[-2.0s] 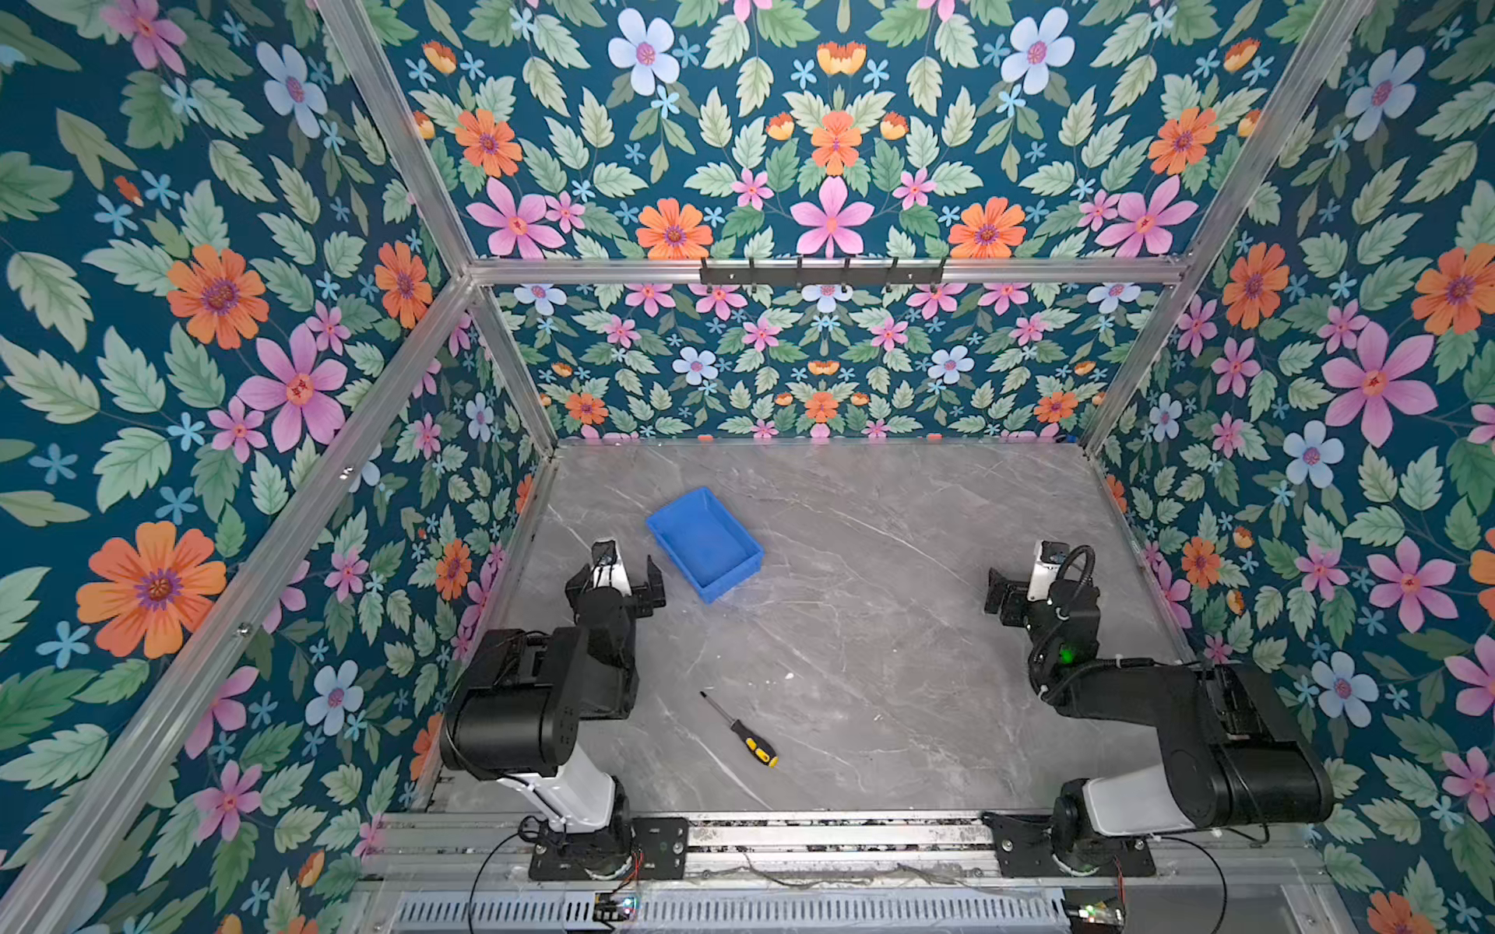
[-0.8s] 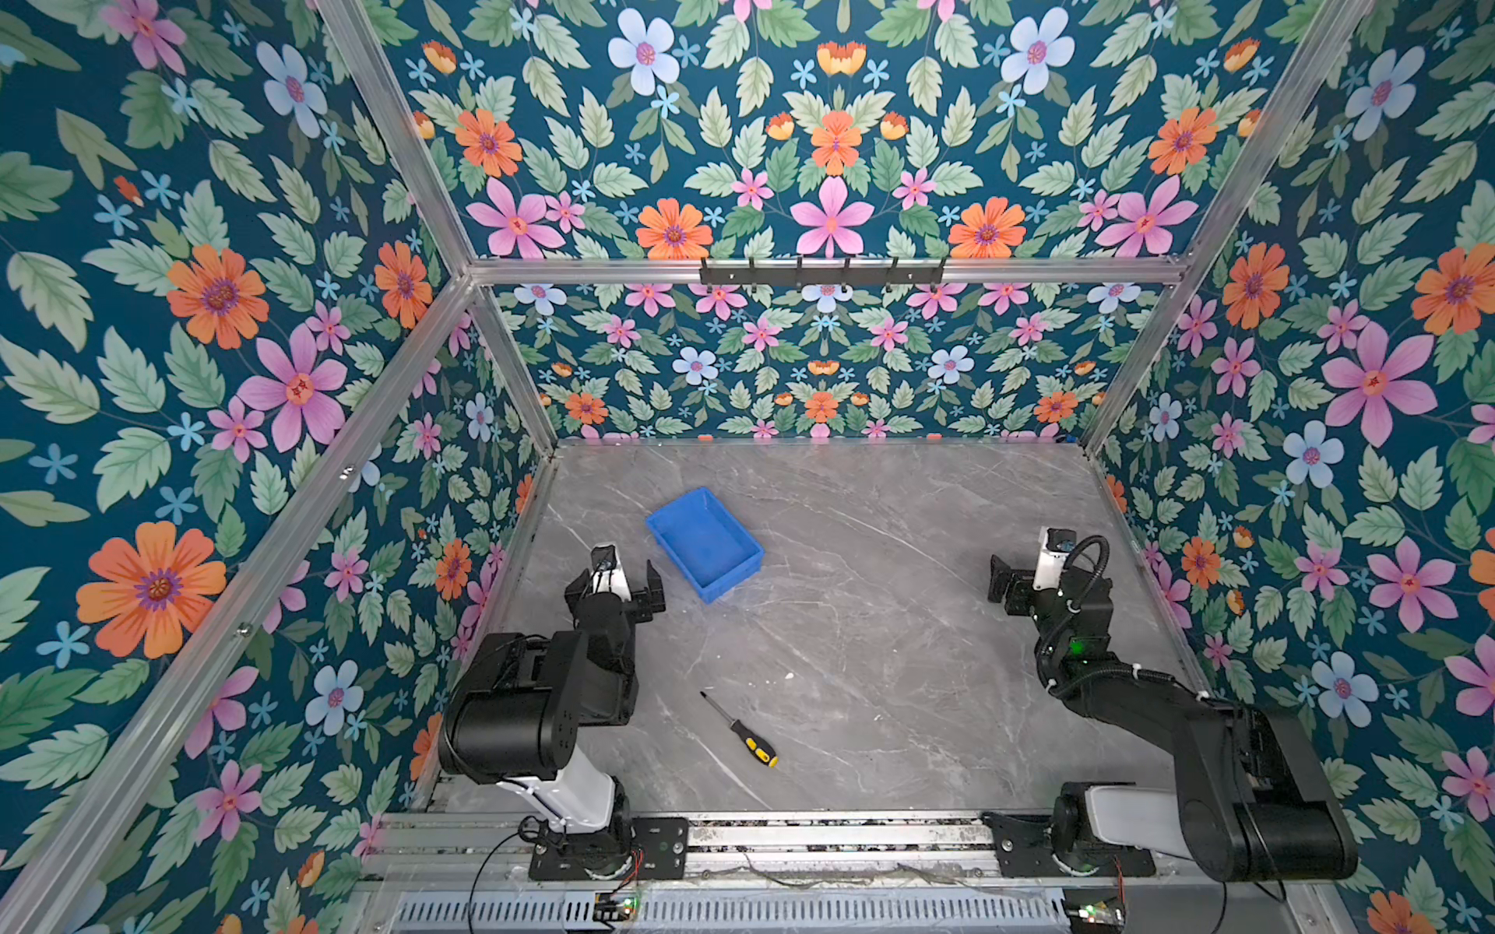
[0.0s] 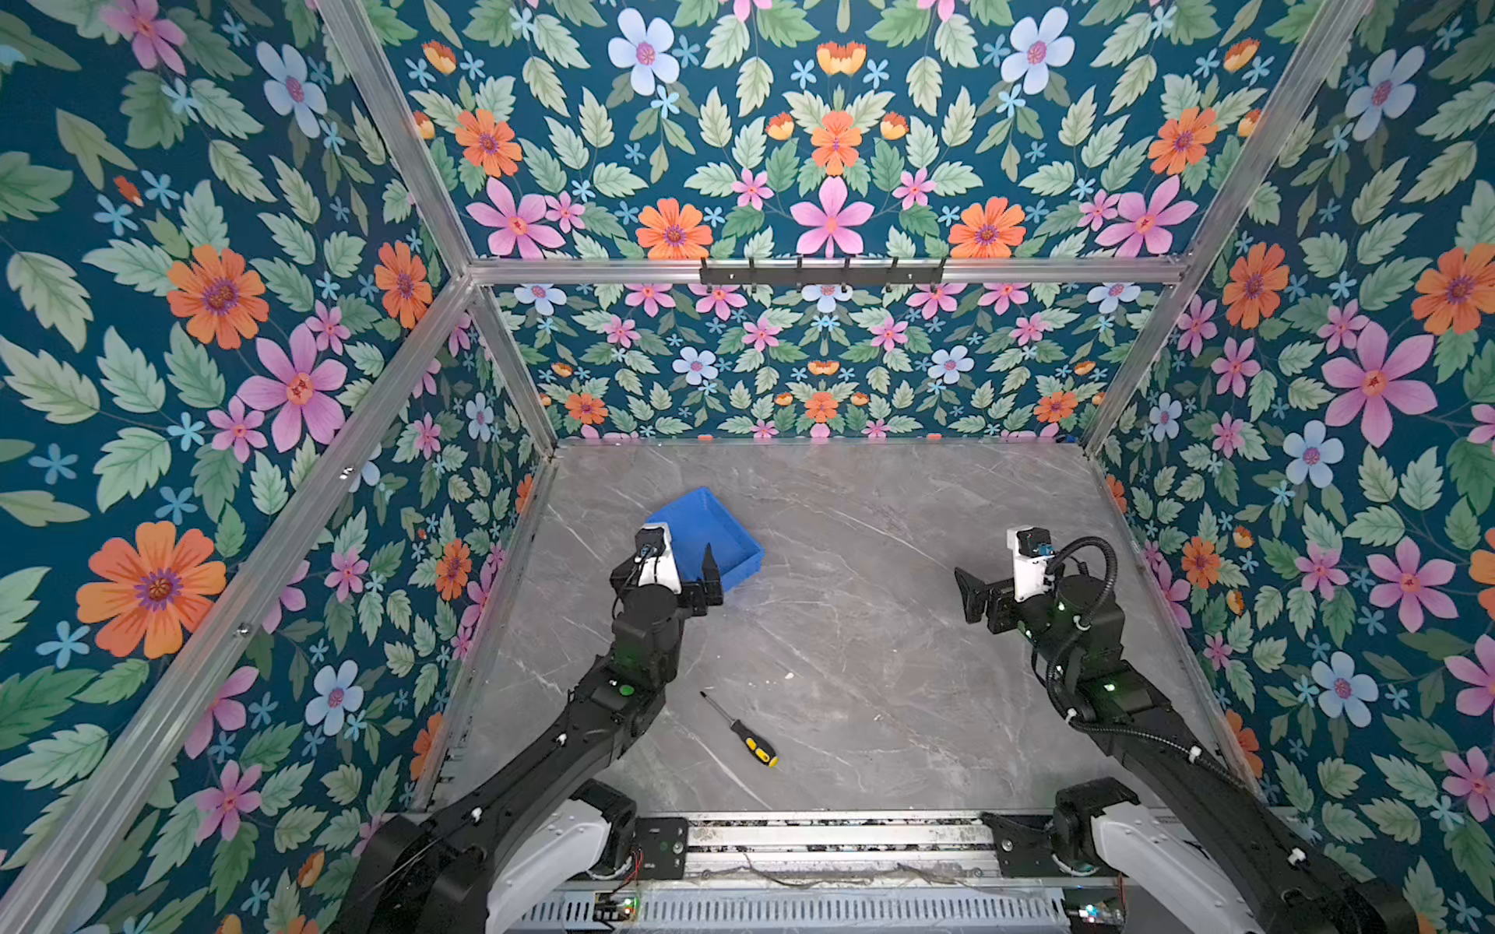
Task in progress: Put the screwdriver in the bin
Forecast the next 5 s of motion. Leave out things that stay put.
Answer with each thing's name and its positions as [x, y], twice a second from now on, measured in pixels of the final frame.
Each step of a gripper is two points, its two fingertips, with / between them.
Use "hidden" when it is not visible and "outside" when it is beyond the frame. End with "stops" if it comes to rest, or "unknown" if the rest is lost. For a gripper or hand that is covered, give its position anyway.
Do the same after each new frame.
left gripper: [635, 551]/[708, 544] [673, 593]/[736, 607] [680, 677]/[736, 682] [694, 720]/[748, 699] [703, 745]/[752, 710] [704, 742]/[746, 709] [706, 735]/[744, 709] [707, 728]/[741, 708] [708, 734]/[740, 713] [712, 737]/[738, 716] [719, 714]/[737, 701]
right gripper: [955, 567]/[1023, 560] [883, 624]/[932, 591] [860, 670]/[897, 631] [854, 705]/[881, 658] [850, 726]/[871, 675] stops

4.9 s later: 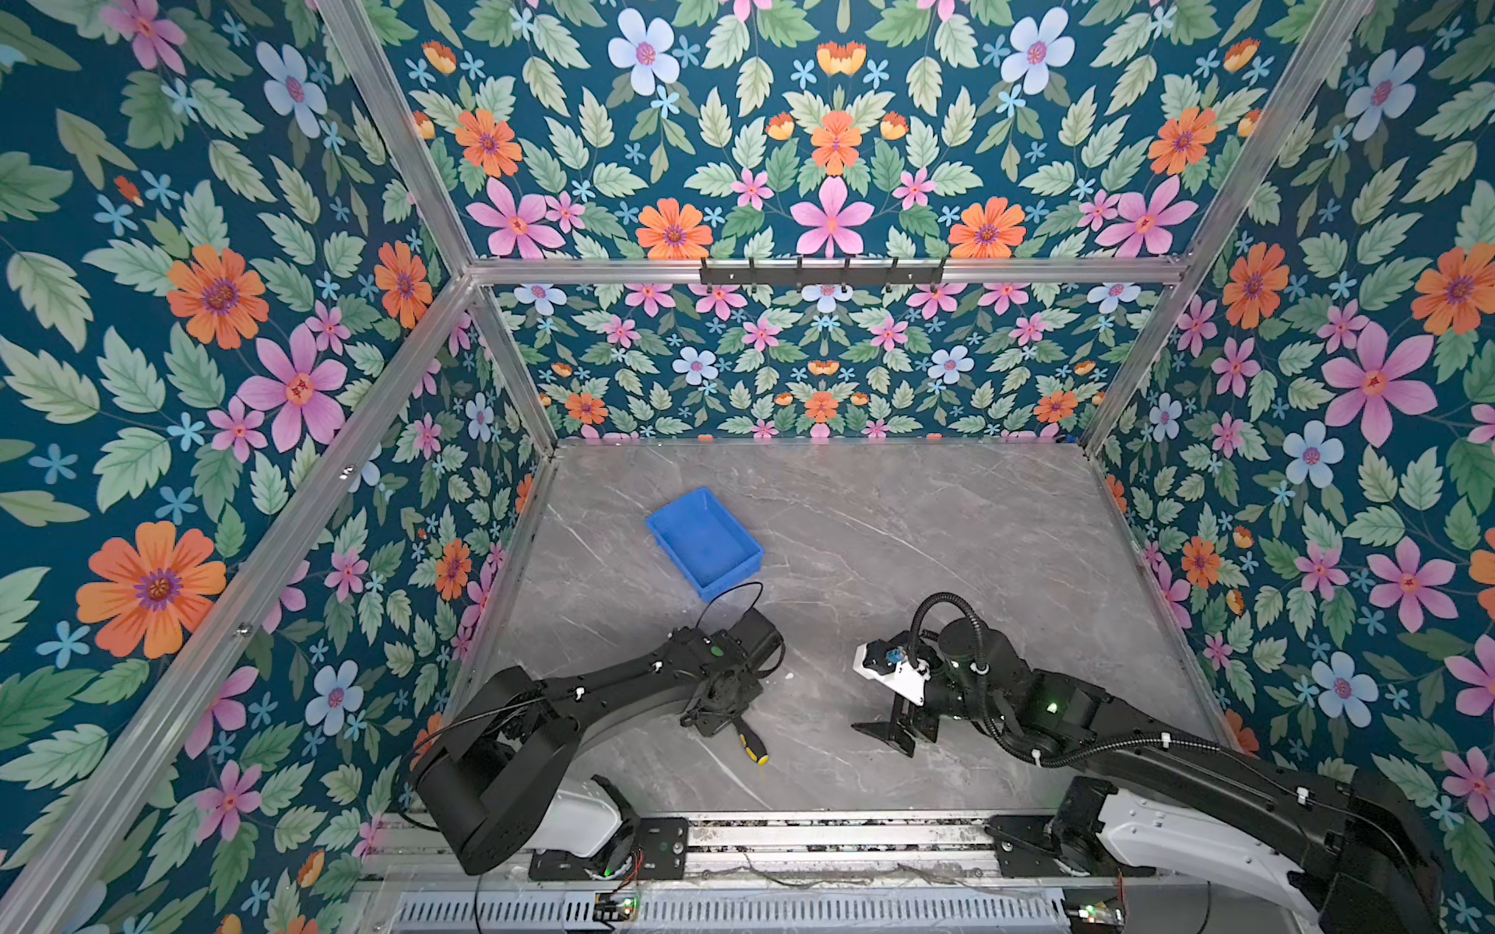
black and yellow screwdriver: [740, 726] [743, 672] [713, 607] [697, 556] stops
left gripper: [717, 726]/[736, 712] [724, 668]/[740, 658] [696, 602]/[710, 593] [681, 552]/[695, 543] [685, 545]/[699, 535] [680, 553]/[711, 531] [662, 538]/[709, 512] [633, 540]/[688, 519] [598, 569]/[664, 552] [574, 585]/[644, 570] [572, 570]/[640, 552]
right gripper: [850, 726]/[874, 675] [841, 715]/[864, 665] [818, 691]/[846, 644] [792, 658]/[825, 612] [784, 647]/[818, 604] [782, 642]/[815, 600] [792, 634]/[828, 594] [854, 617]/[899, 592] [945, 599]/[1005, 594] [996, 581]/[1063, 588] [991, 570]/[1056, 577]

